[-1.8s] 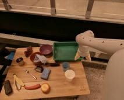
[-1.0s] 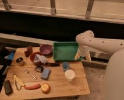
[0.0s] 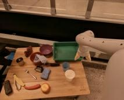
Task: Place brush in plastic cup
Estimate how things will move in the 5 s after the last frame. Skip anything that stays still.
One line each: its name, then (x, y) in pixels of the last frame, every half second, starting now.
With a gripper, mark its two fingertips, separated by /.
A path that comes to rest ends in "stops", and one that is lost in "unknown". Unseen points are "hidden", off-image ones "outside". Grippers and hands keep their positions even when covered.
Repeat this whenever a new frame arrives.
robot's right gripper: (77, 59)/(91, 61) (75, 59)/(89, 60) (63, 57)/(76, 54) (54, 58)/(66, 52) (52, 59)/(63, 52) (40, 60)/(50, 52) (37, 61)/(47, 52) (36, 64)/(45, 55) (37, 67)/(47, 59) (40, 68)/(49, 60) (41, 68)/(49, 60)

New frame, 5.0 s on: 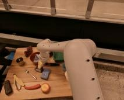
black-handled brush: (47, 66) (47, 66) (46, 67) (46, 67) (46, 67) (45, 67) (45, 67) (47, 66) (50, 62) (53, 59) (56, 56)
robot's right gripper: (41, 68)/(49, 60) (41, 69)/(50, 62) (38, 70)/(47, 62) (37, 71)/(45, 64) (38, 71)/(44, 65) (40, 69)/(42, 67) (41, 68)/(41, 68) (41, 65)/(41, 65) (44, 61)/(45, 60) (47, 57)/(48, 57) (51, 52)/(51, 51)

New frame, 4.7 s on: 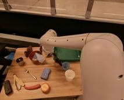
black-handled brush: (54, 58) (58, 55) (61, 52) (66, 53) (71, 54) (74, 58) (74, 64) (73, 68) (73, 70) (73, 71) (74, 71)
blue plastic cup: (66, 66) (67, 66) (68, 66) (68, 66) (68, 66) (68, 66) (68, 66) (69, 67) stops
robot's right gripper: (48, 55)/(49, 54) (53, 50)/(54, 50) (57, 48)/(57, 48) (59, 46)/(60, 46) (65, 49)/(66, 48) (71, 53)/(72, 53) (70, 58)/(71, 58) (69, 62)/(69, 62) (69, 64)/(70, 63) (68, 65)/(71, 64) (64, 66)/(73, 62)

